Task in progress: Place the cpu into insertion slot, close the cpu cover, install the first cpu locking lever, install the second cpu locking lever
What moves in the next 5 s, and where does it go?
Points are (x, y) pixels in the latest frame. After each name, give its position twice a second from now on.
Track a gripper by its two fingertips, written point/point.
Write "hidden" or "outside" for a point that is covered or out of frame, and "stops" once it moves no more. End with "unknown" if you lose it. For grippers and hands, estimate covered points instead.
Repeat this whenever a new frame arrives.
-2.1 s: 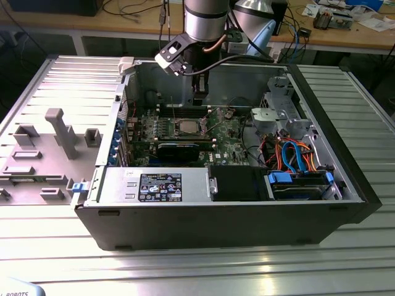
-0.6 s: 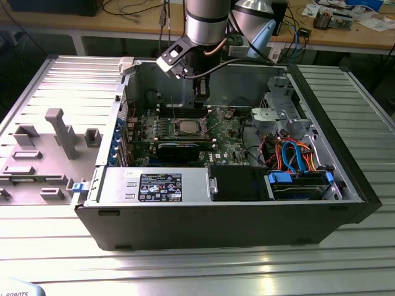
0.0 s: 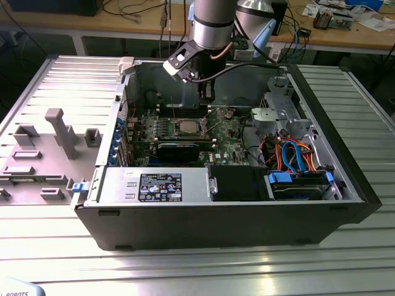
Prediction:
gripper: (202, 109)/(202, 109) (206, 110)/(206, 110) (210, 110)/(210, 110) (214, 110)/(214, 110) (218, 111)/(218, 110) (220, 111)/(220, 111) (220, 111)/(220, 111) (220, 111)/(220, 111) (221, 111)/(221, 111) (225, 111)/(225, 111) (228, 112)/(228, 111)

